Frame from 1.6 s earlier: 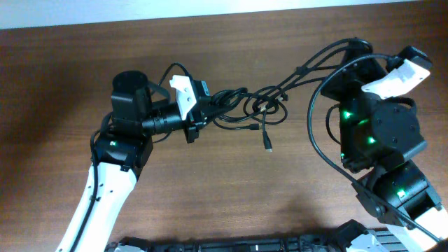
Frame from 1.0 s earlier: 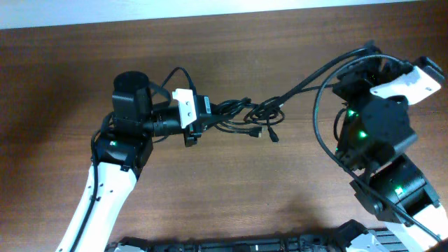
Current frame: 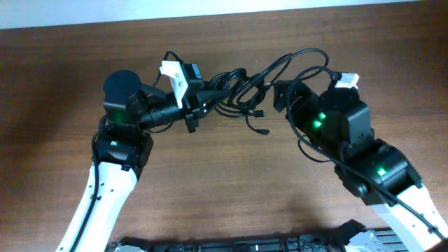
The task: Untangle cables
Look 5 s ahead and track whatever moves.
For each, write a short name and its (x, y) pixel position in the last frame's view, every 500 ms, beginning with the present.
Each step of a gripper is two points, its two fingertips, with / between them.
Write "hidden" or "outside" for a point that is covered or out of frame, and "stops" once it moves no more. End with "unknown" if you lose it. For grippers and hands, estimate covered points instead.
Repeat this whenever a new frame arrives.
tangled black cables: (246, 91) (251, 93) (255, 94) (258, 96) (257, 96) (251, 94) (244, 89) (245, 89) (251, 93) (256, 96) (257, 87)
robot's left gripper: (229, 89)/(230, 91) (230, 92)/(231, 93) (229, 94)/(230, 95) (228, 98)/(229, 100) (228, 98)/(229, 99) (229, 88)/(230, 90) (226, 82)/(227, 83) (238, 87)/(238, 89) (242, 99)/(242, 101) (243, 109)/(243, 111) (243, 111)/(243, 113)
robot's right gripper: (277, 84)/(301, 104) (281, 86)/(281, 86) (287, 69)/(287, 69) (359, 71)/(359, 71) (364, 76)/(364, 76) (346, 98)/(347, 98) (280, 99)/(310, 103) (260, 88)/(287, 79) (285, 63)/(319, 68) (271, 62)/(302, 62) (262, 50)/(285, 49)

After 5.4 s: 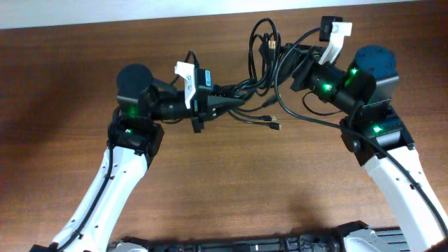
tangled black cables: (259, 80) (252, 91) (237, 85) (227, 84) (223, 85) (238, 90) (252, 95) (264, 101) (267, 105) stops
robot's left gripper: (244, 99)/(244, 101) (242, 89)/(242, 90) (226, 78)/(226, 79) (225, 77)/(225, 78) (213, 77)/(214, 78) (245, 87)/(245, 88) (252, 92)/(253, 93) (253, 90)/(254, 91) (256, 101)/(256, 103) (257, 108)/(257, 109) (249, 92)/(249, 93)
robot's right gripper: (261, 48)/(283, 46) (282, 100)/(314, 107) (286, 104)/(320, 106) (295, 114)/(330, 118) (272, 114)/(302, 105) (255, 89)/(278, 92) (279, 97)/(310, 107) (293, 102)/(327, 110) (273, 93)/(304, 87) (291, 63)/(326, 69) (290, 77)/(324, 84)

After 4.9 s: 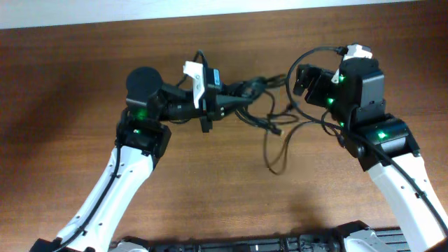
tangled black cables: (267, 109) (272, 99) (277, 90) (262, 97) (248, 105) (260, 110) (275, 114) (276, 115) (277, 114) (281, 112) (283, 110)
robot's left gripper: (252, 99)/(252, 100) (249, 86)/(249, 87) (257, 92)/(258, 93) (250, 88)/(250, 90) (236, 91)/(236, 92) (266, 107)/(266, 108) (270, 102)/(270, 104) (272, 106)/(272, 107) (273, 96)/(275, 126) (242, 66)/(255, 104) (241, 68)/(255, 97)
robot's right gripper: (299, 69)/(333, 79) (268, 95)/(298, 84) (298, 43)/(337, 44) (297, 88)/(334, 84) (278, 93)/(306, 86) (275, 94)/(281, 101) (273, 97)/(275, 100) (272, 99)/(273, 101) (272, 98)/(272, 98) (276, 94)/(276, 94) (275, 92)/(275, 92)

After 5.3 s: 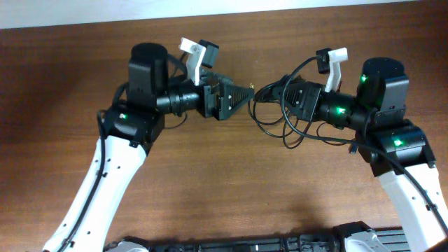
tangled black cables: (283, 109) (283, 109) (283, 109) (282, 109) (281, 108) (281, 108) (282, 109) (290, 112) (296, 114) (291, 106) (292, 110)
robot's left gripper: (233, 81)/(253, 94) (230, 69)/(263, 95) (236, 70)/(267, 97) (232, 69)/(264, 93) (236, 73)/(265, 99) (231, 71)/(261, 96) (231, 71)/(259, 94) (251, 75)/(267, 90) (269, 83)/(275, 91) (269, 81)/(269, 81) (274, 87)/(274, 87)
robot's right gripper: (275, 91)/(275, 91) (275, 91)/(275, 91) (275, 91)/(275, 91) (273, 92)/(273, 92) (271, 93)/(271, 93) (270, 94)/(270, 94) (268, 94)/(268, 94) (268, 94)/(268, 94) (267, 96)/(267, 96) (267, 96)/(269, 94) (271, 91)/(280, 89)

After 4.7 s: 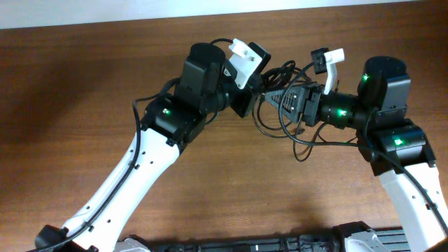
tangled black cables: (288, 102) (294, 115) (292, 113) (290, 113) (290, 113) (293, 112) (295, 109) (294, 107) (291, 105) (284, 104) (271, 107)
robot's left gripper: (267, 80)/(267, 80) (277, 91)/(277, 91) (276, 91)/(276, 91) (276, 92)/(276, 92) (281, 94)/(281, 94) (291, 98)/(291, 98) (279, 86)/(290, 104) (260, 76)/(279, 94) (251, 72)/(271, 83) (240, 76)/(244, 77) (219, 64)/(221, 65)
robot's right gripper: (267, 95)/(276, 92) (272, 90)/(281, 89) (279, 83)/(286, 83) (286, 88)/(293, 89) (288, 88)/(296, 88) (291, 89)/(291, 89) (285, 87)/(285, 87) (280, 85)/(280, 85) (278, 86)/(278, 86) (271, 89)/(271, 89) (268, 92)/(268, 92)

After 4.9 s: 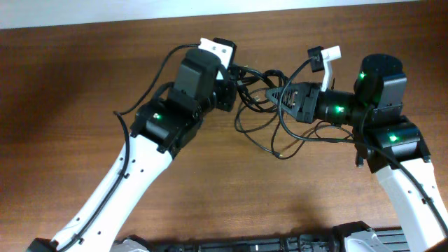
tangled black cables: (272, 106) (269, 108) (266, 109) (281, 91) (231, 97) (219, 95) (209, 97) (231, 121) (225, 129) stops
robot's left gripper: (226, 74)/(228, 75) (214, 47)/(215, 48) (230, 52)/(230, 53) (248, 68)/(249, 69) (195, 51)/(196, 51) (165, 38)/(166, 38) (164, 44)/(165, 45) (205, 53)/(229, 87) (163, 65)/(201, 79) (142, 93)/(180, 117) (142, 93)/(180, 118)
robot's right gripper: (268, 93)/(268, 93) (267, 92)/(268, 92) (270, 92)/(285, 90) (291, 99)/(314, 106) (289, 99)/(312, 103) (282, 103)/(305, 104) (273, 105)/(298, 103) (272, 103)/(296, 97) (274, 105)/(303, 100) (256, 112)/(286, 99) (216, 114)/(235, 91)

